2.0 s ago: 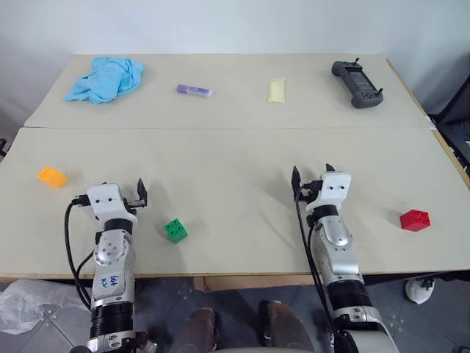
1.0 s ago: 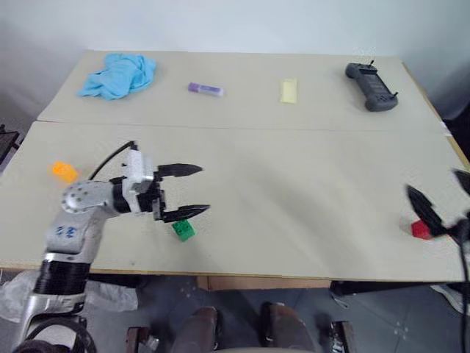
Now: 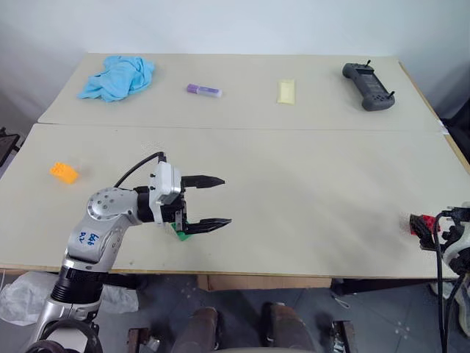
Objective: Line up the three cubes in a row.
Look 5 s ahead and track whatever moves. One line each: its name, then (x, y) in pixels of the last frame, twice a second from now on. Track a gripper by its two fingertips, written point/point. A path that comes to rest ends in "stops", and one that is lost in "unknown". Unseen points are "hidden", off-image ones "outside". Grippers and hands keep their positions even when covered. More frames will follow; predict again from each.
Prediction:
red toy cube: (424, 225) (425, 225) (328, 183) (272, 196) (267, 199) (266, 201) (268, 201) (267, 201) (270, 201) stops
green toy cube: (182, 229) (181, 229) (176, 231) (179, 231) (177, 231) (176, 232) (178, 231) (178, 232) (184, 216) (203, 195) (226, 198)
orange toy cube: (64, 173) (63, 174) (53, 178) (55, 175) (53, 176) (50, 178) (55, 176) (54, 176) (59, 174) stops
left gripper: (225, 182)/(232, 220) (225, 179)/(232, 217) (208, 174)/(220, 211) (197, 183)/(209, 218) (182, 182)/(198, 215) (128, 191)/(151, 217) (89, 238)/(113, 263) (151, 227)/(166, 251) (177, 212)/(187, 228) (197, 189)/(202, 205) (222, 192)/(224, 206)
right gripper: (410, 215)/(448, 212) (413, 222)/(433, 217) (308, 191)/(316, 176) (262, 206)/(261, 192) (258, 208)/(256, 190) (258, 216)/(253, 179) (272, 254)/(265, 210) (276, 251)/(270, 208) (278, 249)/(274, 207) (289, 244)/(290, 204) (293, 242)/(299, 203)

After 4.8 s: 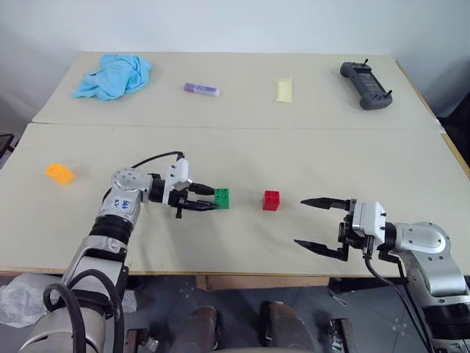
green toy cube: (221, 199) (233, 198) (235, 197) (231, 198) (235, 198) stops
orange toy cube: (60, 174) (64, 171) (61, 172) (55, 176) (59, 173) (57, 173) (57, 174) (60, 173) hidden hidden (140, 159)
left gripper: (217, 192)/(220, 206) (229, 191)/(231, 205) (223, 182)/(223, 206) (135, 178)/(156, 199) (33, 210)/(67, 214) (13, 199)/(48, 193) (35, 184)/(69, 169) (47, 189)/(79, 168) (50, 184)/(76, 166) (74, 165)/(88, 157) (135, 155)/(145, 160)
right gripper: (294, 240)/(300, 201) (291, 244)/(299, 206) (287, 246)/(295, 206) (267, 224)/(276, 184) (247, 216)/(255, 173) (246, 218)/(252, 176) (249, 221)/(256, 181) (249, 227)/(256, 186) (250, 230)/(257, 191) (257, 233)/(266, 194) (282, 236)/(292, 198)

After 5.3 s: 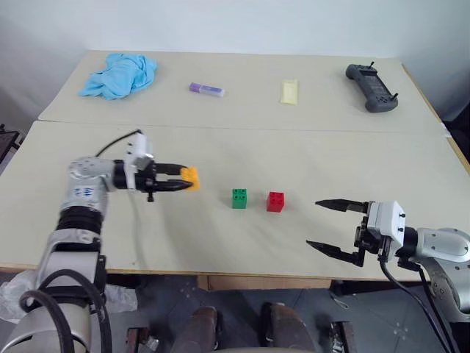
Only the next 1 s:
orange toy cube: (189, 178) (206, 194) (205, 195)
left gripper: (188, 169)/(194, 184) (205, 184)/(209, 199) (197, 171)/(199, 195)

